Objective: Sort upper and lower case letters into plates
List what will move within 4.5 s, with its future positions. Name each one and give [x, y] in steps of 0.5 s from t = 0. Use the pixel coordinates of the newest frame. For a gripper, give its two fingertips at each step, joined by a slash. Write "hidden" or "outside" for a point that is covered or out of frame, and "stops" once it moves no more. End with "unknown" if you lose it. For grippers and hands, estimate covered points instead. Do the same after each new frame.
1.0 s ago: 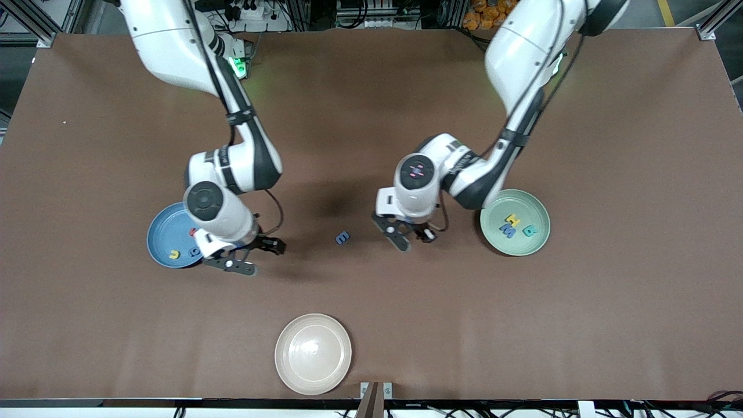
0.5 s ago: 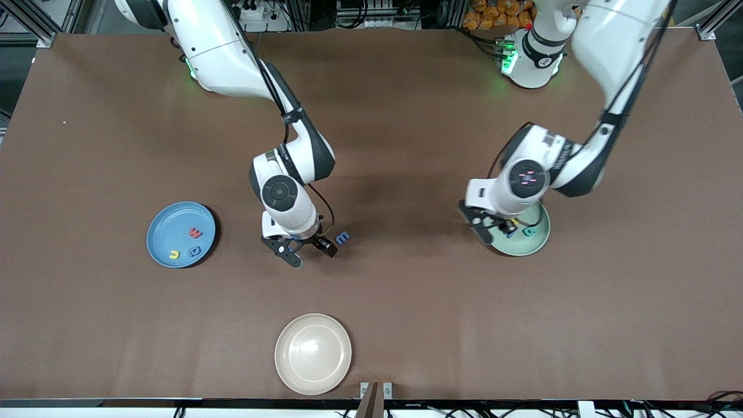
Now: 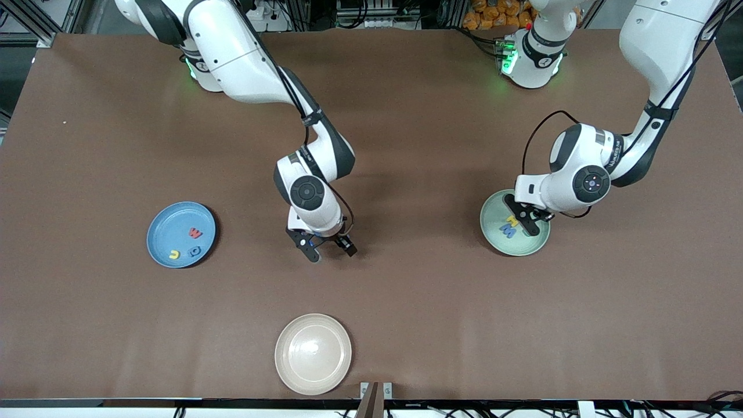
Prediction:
robot's left gripper: [519, 199]/[526, 208] [510, 194]/[526, 211] [524, 225]/[556, 243] [555, 245]/[595, 253] [605, 202]/[654, 207] [620, 196]/[672, 200] [633, 191]/[682, 193] [640, 166]/[686, 165] stops
robot's right gripper: [330, 229]/[348, 250] [334, 227]/[352, 246] [343, 236]/[349, 243] [331, 245]/[337, 250] [253, 259]/[262, 263] [186, 246]/[195, 248] [172, 241]/[191, 240] [127, 223]/[163, 220] [58, 190]/[103, 185] [20, 160]/[72, 155]

